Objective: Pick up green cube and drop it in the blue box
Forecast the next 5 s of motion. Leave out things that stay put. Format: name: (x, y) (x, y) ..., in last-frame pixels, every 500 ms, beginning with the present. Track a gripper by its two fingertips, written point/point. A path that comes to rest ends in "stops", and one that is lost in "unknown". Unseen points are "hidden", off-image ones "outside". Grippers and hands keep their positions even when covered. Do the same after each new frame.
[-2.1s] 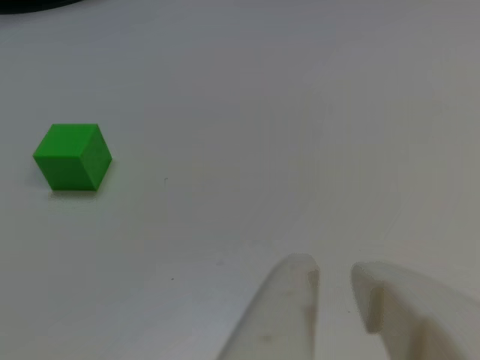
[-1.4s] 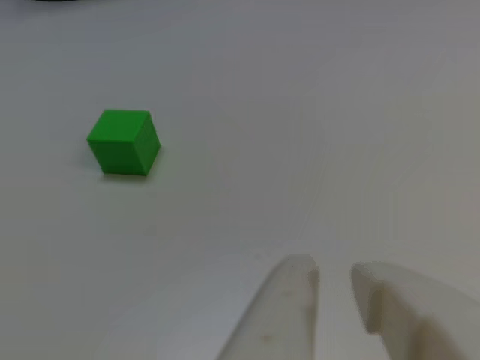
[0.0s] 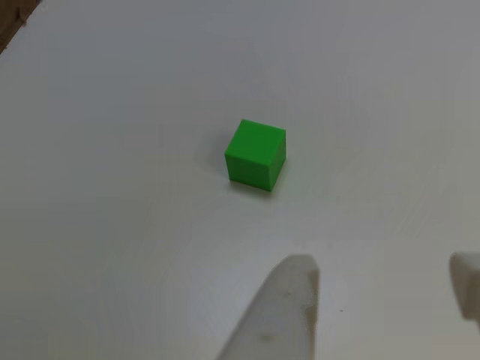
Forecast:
green cube: (256, 155) (264, 216) (292, 220) (315, 200) (338, 179) (359, 177) (378, 205) (402, 239) (431, 276) (461, 313) (465, 328)
white robot gripper: (305, 257)/(456, 257) (305, 257)/(478, 263) (305, 257)/(478, 266) stops

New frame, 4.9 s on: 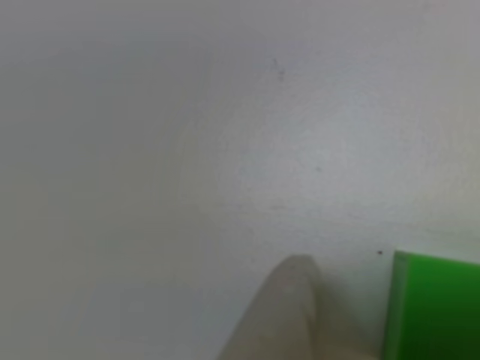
green cube: (465, 330) (467, 319) (459, 291) (460, 290) (418, 295) (405, 296) stops
white robot gripper: (305, 257)/(478, 268) (305, 257)/(478, 268) (305, 257)/(478, 268) (305, 257)/(478, 264) (303, 258)/(478, 260) stops

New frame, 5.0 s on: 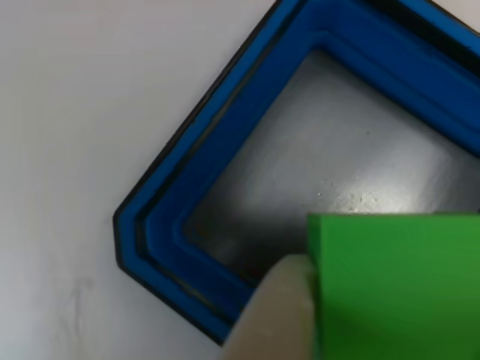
green cube: (405, 296) (405, 296) (405, 296) (364, 280) (277, 244) (268, 242) (268, 192) (273, 117) (278, 43) (396, 6) hidden
white robot gripper: (303, 257)/(478, 259) (303, 257)/(478, 259) (303, 257)/(478, 259) (303, 257)/(478, 260) (305, 257)/(478, 264) (305, 257)/(478, 264) (305, 257)/(454, 264) (305, 257)/(415, 265) (305, 257)/(375, 265) (305, 257)/(362, 265) (305, 257)/(362, 265)

